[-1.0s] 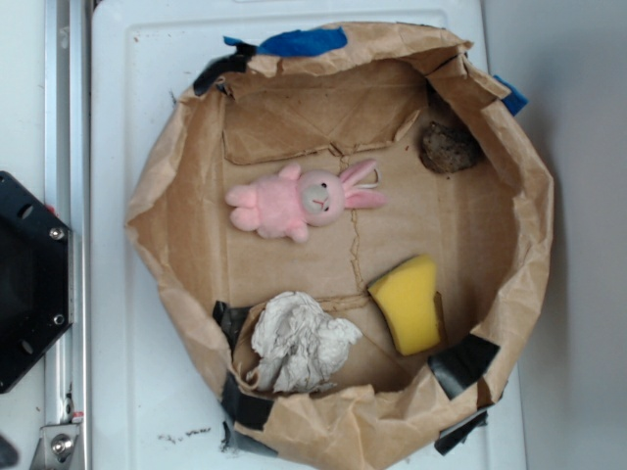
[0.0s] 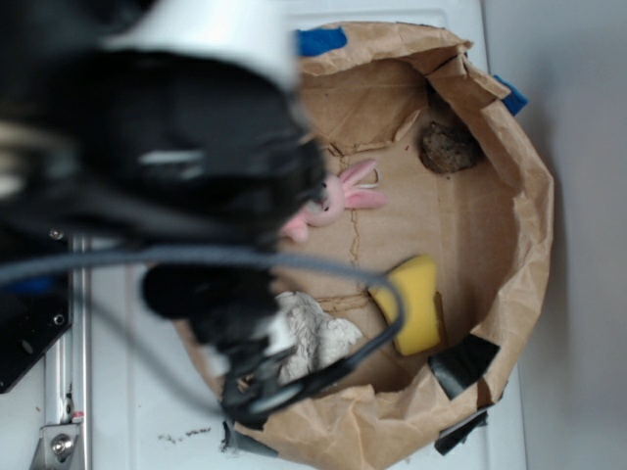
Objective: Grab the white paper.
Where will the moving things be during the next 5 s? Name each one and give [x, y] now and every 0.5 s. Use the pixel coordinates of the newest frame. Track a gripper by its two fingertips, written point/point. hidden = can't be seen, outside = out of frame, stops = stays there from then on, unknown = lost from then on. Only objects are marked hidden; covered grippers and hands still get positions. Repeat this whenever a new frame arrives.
crumpled white paper: [302, 342] [302, 342] [302, 342] [302, 342] [302, 342] hidden hidden hidden hidden [255, 258] [271, 194]
black robot gripper: [196, 220]/[284, 191] [309, 211]/[387, 157] [309, 211]/[387, 157] [269, 287]/[346, 234] [264, 328]/[340, 277] [261, 354]/[336, 304] [270, 361]/[332, 318] [279, 360]/[325, 327] [276, 341]/[308, 319] [248, 258]/[281, 234] [269, 190]/[306, 165]

